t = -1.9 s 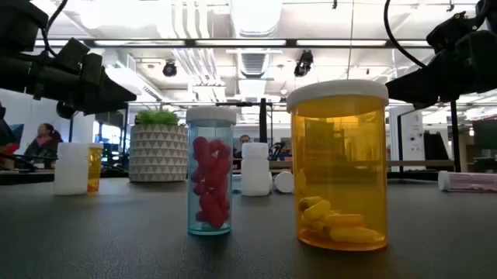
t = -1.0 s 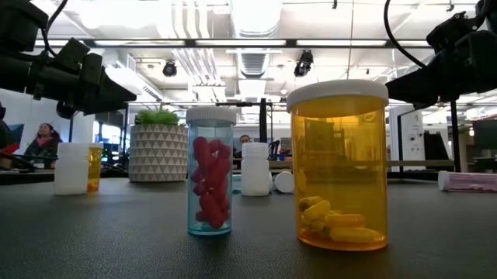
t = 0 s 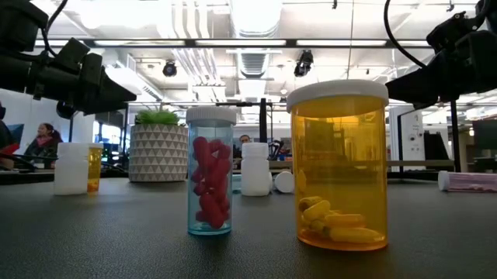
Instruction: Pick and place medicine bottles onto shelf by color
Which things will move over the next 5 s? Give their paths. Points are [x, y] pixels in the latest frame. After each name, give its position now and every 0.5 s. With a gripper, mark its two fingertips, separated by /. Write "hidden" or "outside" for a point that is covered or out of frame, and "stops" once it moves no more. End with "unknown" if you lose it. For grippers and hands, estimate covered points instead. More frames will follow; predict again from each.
left gripper: [128, 105]/[137, 98] [128, 105]/[137, 98] [128, 105]/[137, 98] [128, 105]/[137, 98] [128, 105]/[137, 98] [128, 105]/[137, 98] [128, 105]/[137, 98] [128, 105]/[137, 98] [128, 100]/[138, 92] [133, 93]/[144, 82] [149, 98]/[164, 90]

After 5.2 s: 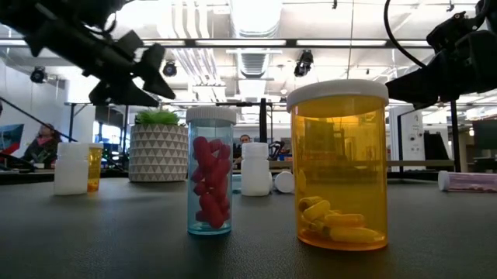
left gripper: [158, 105]/[175, 98] [170, 131]/[189, 128] [154, 153]/[178, 150] [138, 159]/[164, 156] [130, 160]/[157, 157] [121, 163]/[149, 161] [107, 166]/[143, 166] [91, 165]/[135, 166] [75, 166]/[123, 167] [64, 170]/[116, 171] [74, 170]/[108, 171]

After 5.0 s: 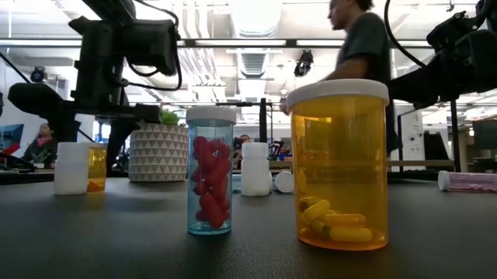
small orange pill bottle: [93, 167] [114, 164] [151, 166] hidden hidden hidden hidden hidden hidden hidden hidden
left gripper: [74, 170]/[108, 171] [97, 166]/[130, 165] [162, 166]/[191, 167] [218, 164]/[243, 163] [243, 165]/[263, 164] [243, 168]/[268, 167] [214, 163]/[248, 163] [152, 151]/[189, 153] [92, 146]/[134, 149] [52, 162]/[100, 164] [52, 165]/[97, 167]

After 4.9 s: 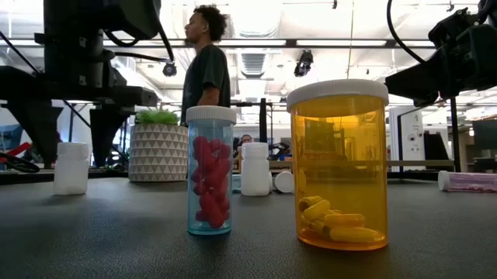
white pill bottle: [71, 169] [74, 169] [121, 165] [169, 162] hidden hidden [223, 168] stops
left gripper: [49, 165]/[99, 167] [62, 166]/[92, 167] [108, 163]/[137, 164] [155, 160]/[182, 160] [197, 159]/[221, 159] [208, 164]/[232, 164] [203, 166]/[236, 165] [194, 146]/[226, 145] [165, 135]/[189, 129] [150, 132]/[168, 125] [139, 130]/[151, 123]

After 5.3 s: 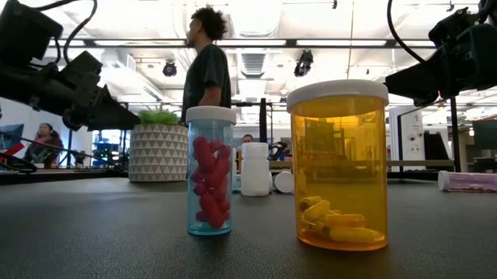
left gripper: [133, 129]/[141, 122] [130, 135]/[138, 130] [129, 144]/[135, 140] [129, 146]/[135, 141] [130, 135]/[137, 128] [131, 119]/[138, 109] [130, 91]/[134, 73] [128, 83]/[132, 63] [130, 87]/[134, 68] [131, 91]/[135, 73] [132, 95]/[136, 79]
right gripper: [384, 80]/[384, 91] [384, 80]/[384, 91] [384, 80]/[384, 91] [384, 79]/[383, 90] [384, 76]/[380, 85] [384, 72]/[378, 80] [384, 64]/[377, 75] [384, 56]/[377, 71] [376, 56]/[376, 72] [382, 88]/[393, 98] [410, 127]/[423, 130]

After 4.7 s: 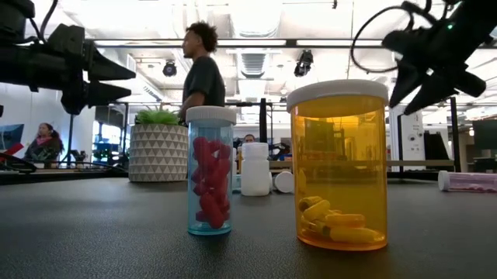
purple pill bottle: [470, 181] [470, 181] [470, 181] [469, 181] [463, 182] [458, 182] [442, 179] [389, 160] [356, 131] [350, 142] [348, 157]
left gripper: [131, 93]/[136, 75] [132, 97]/[137, 81] [132, 99]/[138, 84] [133, 102]/[138, 88] [133, 104]/[139, 91] [133, 105]/[139, 93] stops
right gripper: [390, 107]/[405, 114] [423, 139]/[434, 139] [449, 164]/[453, 162] [452, 181]/[450, 176] [443, 185]/[443, 180] [434, 188]/[435, 184] [416, 185]/[418, 182] [370, 155]/[375, 154] [344, 117]/[350, 119] [339, 127]/[346, 128] [336, 140]/[343, 141]

